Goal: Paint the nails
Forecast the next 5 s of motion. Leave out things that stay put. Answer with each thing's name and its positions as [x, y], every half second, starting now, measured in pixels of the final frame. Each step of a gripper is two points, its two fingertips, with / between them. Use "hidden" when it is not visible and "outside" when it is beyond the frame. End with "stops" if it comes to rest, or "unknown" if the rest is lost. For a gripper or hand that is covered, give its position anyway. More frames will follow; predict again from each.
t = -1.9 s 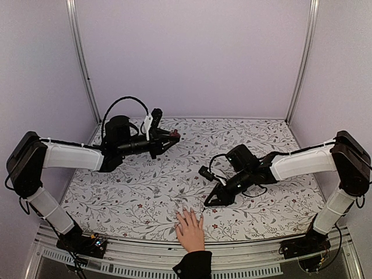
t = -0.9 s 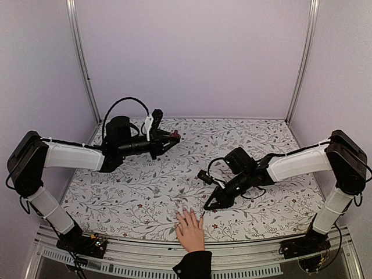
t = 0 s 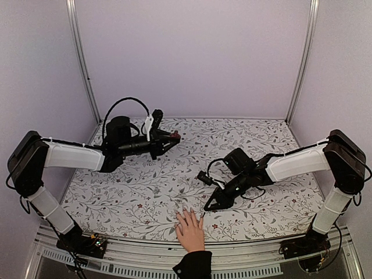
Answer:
nail polish brush cap: [206, 210] [206, 210] [205, 209] [205, 209] [205, 209] [205, 210] [204, 209] [205, 204] [205, 202] [205, 206] [205, 209]
robot's right gripper: [206, 209]/[206, 207] [205, 208]/[206, 207] [205, 207]/[206, 206] [205, 208]/[206, 206] [205, 208]/[206, 206] [205, 209]/[206, 207] [204, 208]/[205, 206] [206, 204]/[207, 203] [205, 199]/[206, 197] [205, 205]/[206, 204] [206, 208]/[207, 206]

